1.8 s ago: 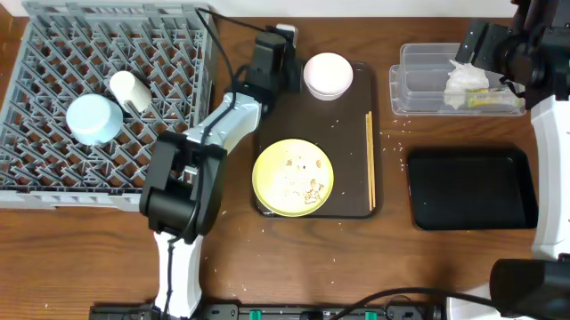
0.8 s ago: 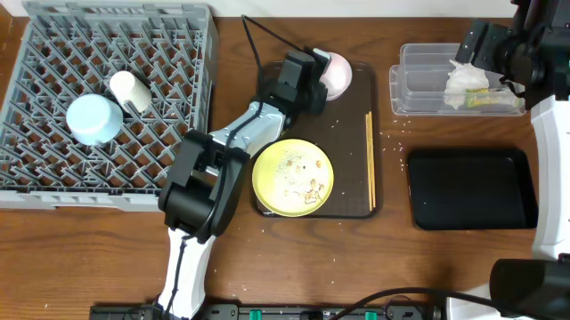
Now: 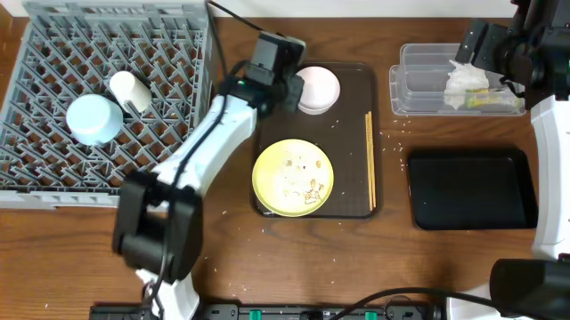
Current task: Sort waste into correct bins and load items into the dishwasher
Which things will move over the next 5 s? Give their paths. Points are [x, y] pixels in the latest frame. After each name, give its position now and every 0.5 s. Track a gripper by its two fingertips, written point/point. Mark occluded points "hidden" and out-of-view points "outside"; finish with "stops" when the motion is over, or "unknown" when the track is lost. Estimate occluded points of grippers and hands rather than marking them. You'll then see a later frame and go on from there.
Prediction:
pink bowl: [316, 90] [316, 90] [316, 90] hidden hidden [301, 98] [302, 96] [277, 75] [191, 60] [104, 58] [62, 87]
left gripper: [298, 100]/[287, 91] [309, 100]/[286, 86] [324, 116]/[300, 99] [324, 119]/[305, 104] [320, 119]/[307, 108] [316, 118]/[310, 113] [316, 116]/[310, 111] [287, 91]/[283, 84] [191, 73]/[188, 65] [95, 70]/[93, 61] [54, 98]/[51, 93]

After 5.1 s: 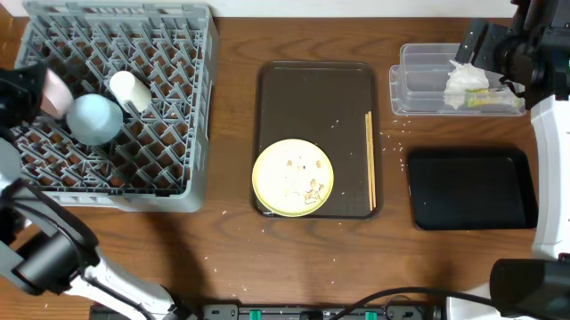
pink bowl: [53, 92] [55, 104] [46, 108] [33, 111] [32, 114] [34, 132] stops
left gripper: [46, 104]/[43, 100] [45, 114]/[43, 108] [31, 116]/[28, 110] [11, 121]/[10, 114] [4, 128]/[4, 113] [6, 141]/[7, 115] [14, 139]/[19, 115] [13, 144]/[20, 121] [17, 147]/[26, 124] [5, 139]/[14, 118] [6, 141]/[15, 121]

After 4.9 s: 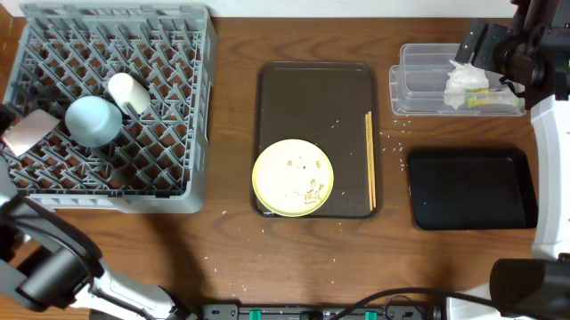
left gripper: [4, 139]/[12, 119] [16, 147]/[27, 126] [23, 151]/[34, 129] [23, 151]/[33, 130] [13, 146]/[23, 128] [16, 147]/[26, 128] [19, 148]/[29, 129] [24, 146]/[36, 126] [16, 142]/[27, 120] [15, 143]/[28, 122] [18, 146]/[30, 128]

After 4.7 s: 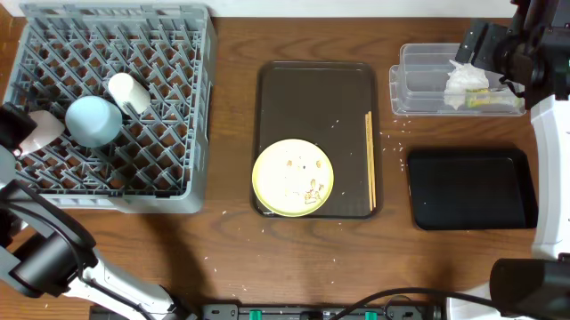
left gripper: [20, 144]/[33, 124] [17, 148]/[28, 131] [20, 147]/[31, 129] [32, 158]/[44, 140] [23, 146]/[37, 123] [88, 117]/[104, 87] [216, 117]/[229, 95] [222, 124]/[234, 106] [139, 125]/[151, 104] [88, 126]/[100, 103] [87, 125]/[98, 102]
right gripper: [460, 60]/[476, 66] [460, 60]/[476, 66] [460, 60]/[476, 66] [460, 60]/[476, 66] [460, 60]/[476, 66] [460, 60]/[476, 66] [460, 60]/[476, 66] [458, 57]/[474, 62] [456, 50]/[472, 57] [430, 66]/[449, 73] [368, 117]/[395, 122]

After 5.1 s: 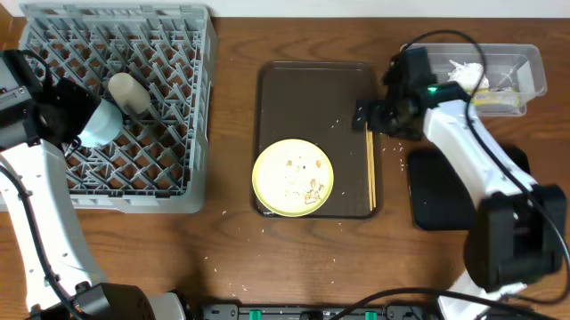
wooden chopstick: [369, 162] [369, 162] [369, 162] [371, 162] [373, 163] [371, 163] [371, 163] [364, 154] [318, 108] [241, 75] [184, 116]
right gripper: [355, 127]/[385, 132] [354, 141]/[385, 145] [354, 132]/[385, 134] [345, 142]/[378, 141] [345, 144]/[375, 142] [354, 139]/[371, 137] [356, 137]/[372, 135] [357, 129]/[364, 128] [317, 82]/[323, 83] [244, 49]/[249, 53] [183, 90]/[189, 92]

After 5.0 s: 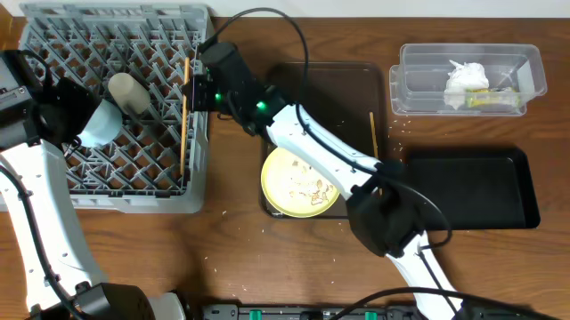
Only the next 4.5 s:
wooden chopstick: [184, 116] [187, 136] stops
wooden chopstick: [378, 160] [378, 160] [378, 160] [378, 160] [378, 160] [377, 160] [366, 151] [273, 91] [189, 109] [184, 123]
right gripper: [183, 90]/[189, 92] [167, 112]/[192, 116] [269, 72]/[292, 77] [334, 119]/[363, 118] [350, 140]/[375, 137] [366, 139]/[377, 138] [360, 128]/[367, 128] [274, 66]/[280, 69] [189, 86]/[195, 89] [175, 106]/[193, 108]

